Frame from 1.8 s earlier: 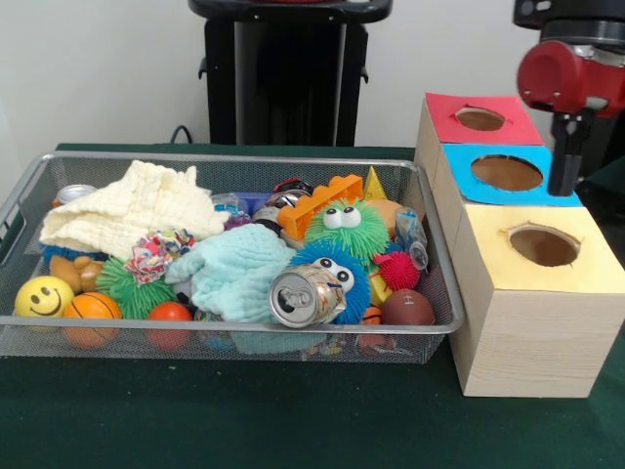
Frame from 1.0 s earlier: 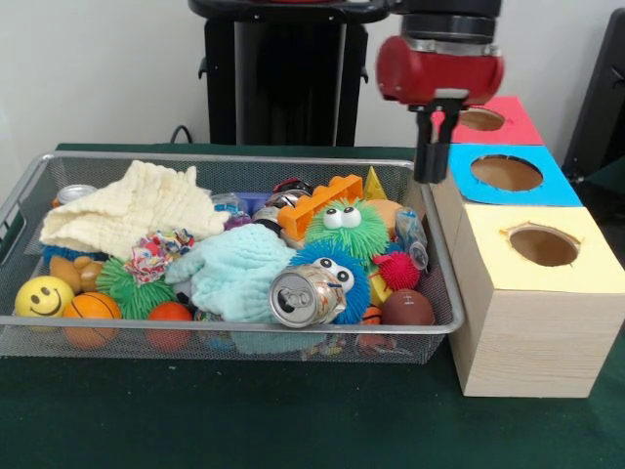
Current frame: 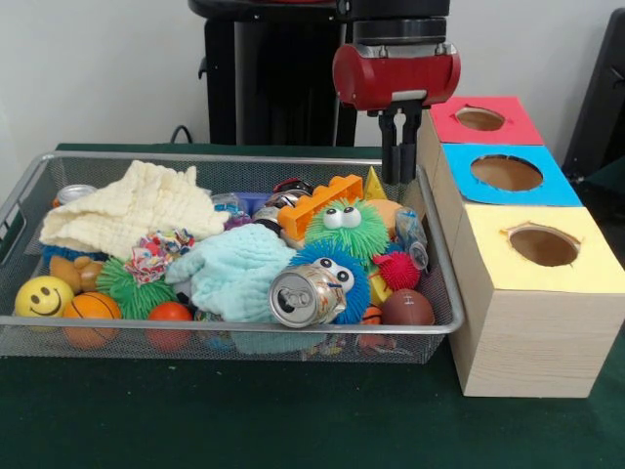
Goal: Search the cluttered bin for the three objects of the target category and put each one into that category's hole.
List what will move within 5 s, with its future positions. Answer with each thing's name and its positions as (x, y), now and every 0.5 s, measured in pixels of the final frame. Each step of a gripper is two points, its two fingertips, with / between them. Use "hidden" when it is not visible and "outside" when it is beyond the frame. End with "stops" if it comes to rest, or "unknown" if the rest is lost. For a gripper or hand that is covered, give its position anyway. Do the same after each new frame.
gripper: (397, 182)/(397, 182) (385, 194)/(385, 194) (333, 199)/(333, 199) (270, 207)/(270, 207) (281, 227)/(281, 227) (338, 227)/(301, 240) (350, 228)/(314, 241) (336, 236)/(299, 249) (331, 239)/(294, 252) (335, 250)/(301, 263) (330, 256)/(297, 269)

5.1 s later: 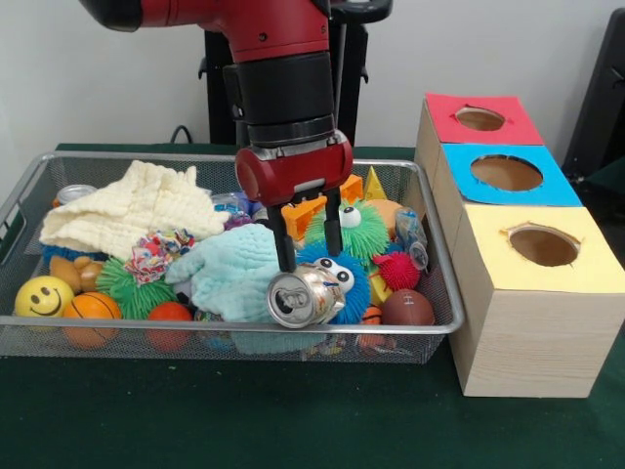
crushed soda can: (305, 296) (301, 296) (294, 295) (292, 294) (292, 294) (292, 294) (292, 294) (292, 294) (292, 294) (273, 297) (273, 300)
gripper: (328, 257)/(295, 269) (319, 261)/(286, 273) (311, 257)/(277, 268) (302, 248)/(267, 257) (334, 257)/(302, 268) (345, 268)/(314, 280) (336, 269)/(305, 280) (325, 269)/(292, 280) (311, 276)/(278, 287) (295, 293)/(264, 304) (301, 307)/(271, 319)

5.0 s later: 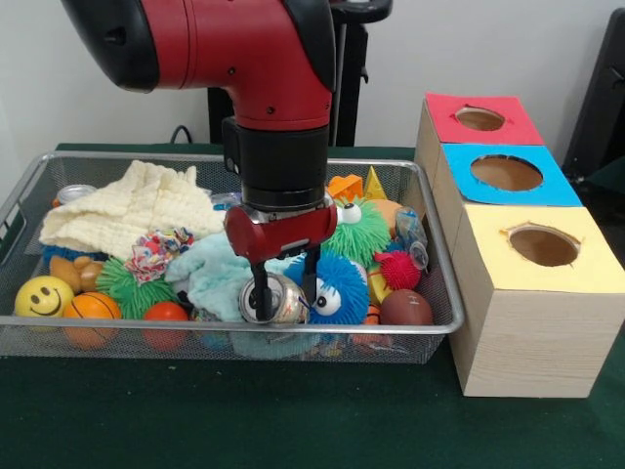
crushed soda can: (273, 300) (270, 301) (262, 295) (224, 270) (212, 241) (222, 227) (233, 232) (235, 233) (246, 285) (244, 293) (244, 293)
multicolored patterned cloth: (157, 254) (157, 253) (157, 253) (149, 244) (143, 232) (151, 225) (151, 228) (150, 229) stops
light blue cloth: (242, 286) (241, 286) (239, 285) (223, 274) (220, 257) (228, 249) (228, 252) (228, 252) (225, 267) stops
blue spiky ball with eyes: (328, 291) (326, 290) (321, 288) (301, 286) (302, 287) (303, 287) stops
cream cloth: (135, 211) (135, 211) (134, 210) (127, 207) stops
gripper: (295, 307)/(271, 317) (292, 307)/(270, 316) (281, 295)/(258, 304) (234, 255)/(211, 264) (229, 228)/(208, 238) (256, 221)/(230, 236) (270, 220)/(244, 236) (267, 213)/(239, 229) (233, 187)/(200, 201) (208, 188)/(174, 202) (219, 214)/(190, 230)

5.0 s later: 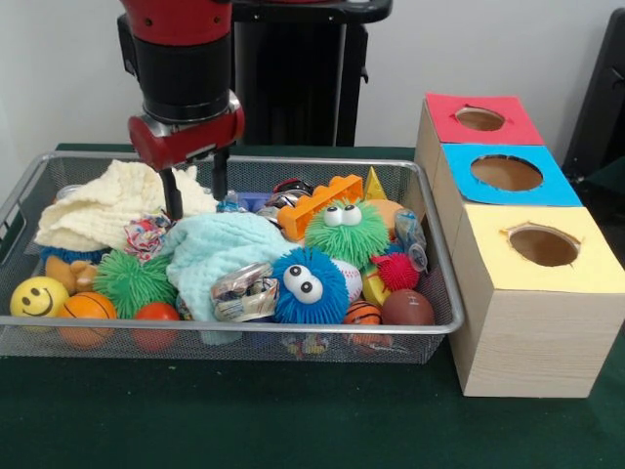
multicolored patterned cloth: (150, 234) (150, 234) (150, 234) (150, 234) (150, 234) (149, 236) (148, 237) (144, 240) (139, 239) (138, 231) (141, 226)
gripper: (212, 203)/(181, 219) (226, 226)/(199, 242) (225, 231)/(200, 247) (210, 227)/(183, 243) (191, 232)/(164, 248) (174, 234)/(147, 250) (173, 234)/(147, 250) (158, 233)/(130, 248) (147, 230)/(119, 245) (140, 225)/(112, 240) (138, 225)/(134, 228)

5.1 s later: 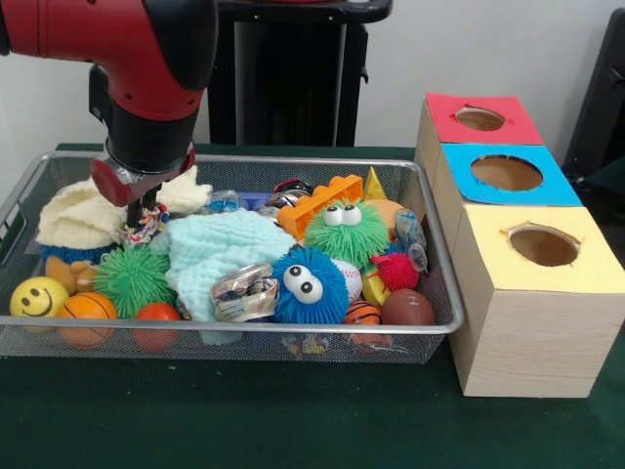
multicolored patterned cloth: (142, 225) (148, 221) (157, 175) (199, 137) (267, 111) (391, 80) (508, 86) (522, 107) (491, 128) (487, 152) (500, 161)
gripper: (138, 225)/(136, 227) (143, 224)/(143, 224) (152, 184)/(152, 184) (154, 109)/(154, 109) (234, 103)/(234, 103) (369, 78)/(369, 78) (498, 76)/(498, 76) (533, 98)/(533, 98) (481, 123)/(481, 123) (481, 146)/(481, 146) (493, 152)/(493, 152)

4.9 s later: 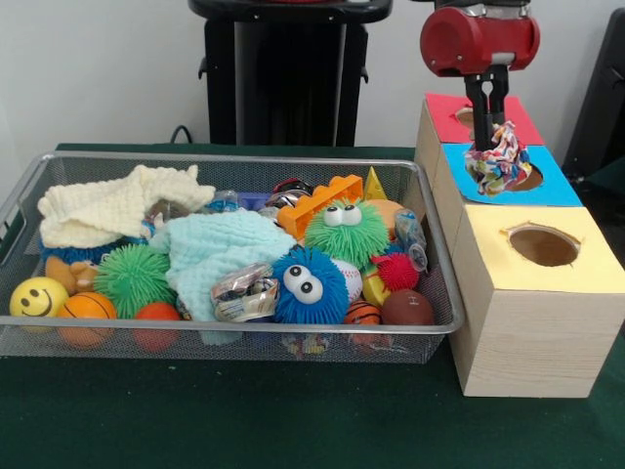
multicolored patterned cloth: (499, 160) (502, 162) (491, 176) (493, 192) (518, 198) (544, 199) (561, 200) (565, 198) (569, 196) stops
gripper: (492, 152)/(492, 152) (495, 152)/(495, 152) (483, 164)/(483, 164) (489, 189)/(489, 189) (509, 193)/(509, 193) (538, 196)/(538, 196) (552, 196)/(552, 196) (556, 193)/(556, 193) (561, 192)/(561, 192) (565, 191)/(565, 191) (567, 191)/(565, 192)

